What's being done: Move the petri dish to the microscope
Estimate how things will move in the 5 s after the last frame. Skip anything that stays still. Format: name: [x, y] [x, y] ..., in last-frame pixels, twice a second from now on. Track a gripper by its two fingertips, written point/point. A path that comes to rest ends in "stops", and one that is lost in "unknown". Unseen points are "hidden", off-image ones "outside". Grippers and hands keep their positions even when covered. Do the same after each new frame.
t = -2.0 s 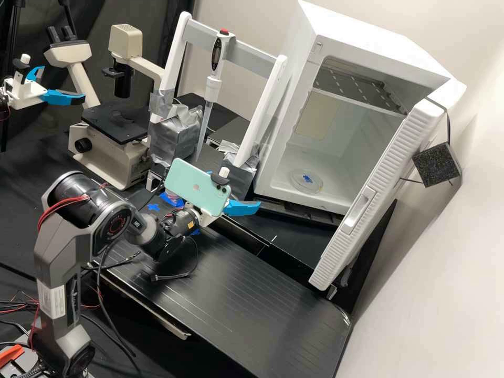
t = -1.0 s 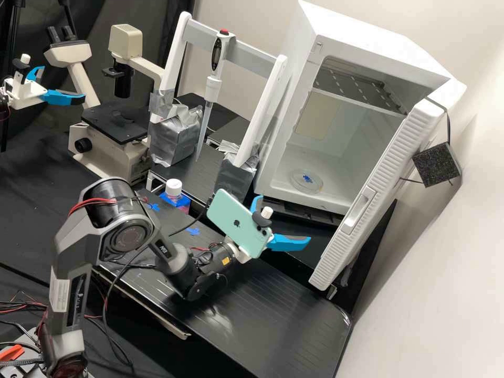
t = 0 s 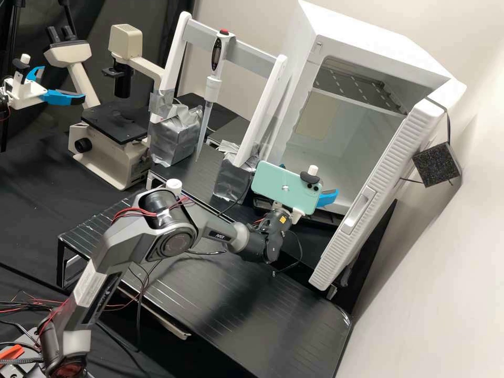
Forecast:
robot's right gripper: [338, 192]/[284, 166] [343, 190]/[289, 167] [342, 192]/[290, 170] [342, 191]/[289, 171] [340, 190]/[286, 170] [331, 185]/[298, 173] [331, 184]/[298, 172] [331, 184]/[298, 172] [331, 184]/[298, 172] [335, 193]/[300, 180] [330, 204]/[294, 187]

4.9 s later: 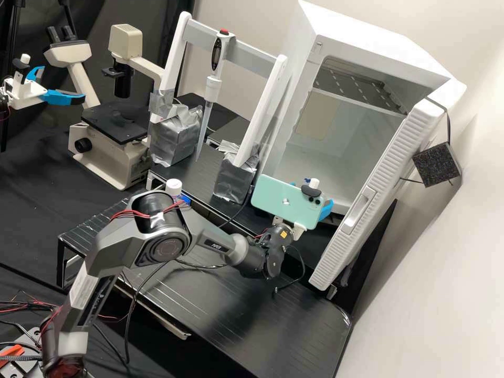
clear petri dish: [309, 195] [291, 213] [258, 209] [185, 167] [115, 131] [108, 108] hidden hidden hidden hidden hidden
robot's right gripper: [332, 202]/[296, 186] [312, 220]/[275, 199] [279, 215]/[240, 196] [203, 161]/[159, 156] [135, 126]/[84, 130] [133, 102]/[86, 104] [133, 97]/[87, 99] [124, 98]/[81, 99] [128, 96]/[88, 94] [127, 108]/[89, 106] [130, 107]/[93, 106]

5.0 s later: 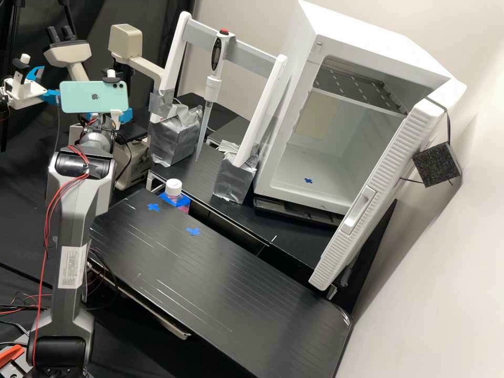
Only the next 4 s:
robot's right gripper: [130, 107]/[93, 106] [137, 107]/[101, 107] [141, 108]/[106, 107] [143, 112]/[109, 111] [152, 112]/[97, 111] [139, 114]/[81, 111] [141, 115]/[75, 106] [196, 145]/[130, 121] [217, 181]/[156, 144]

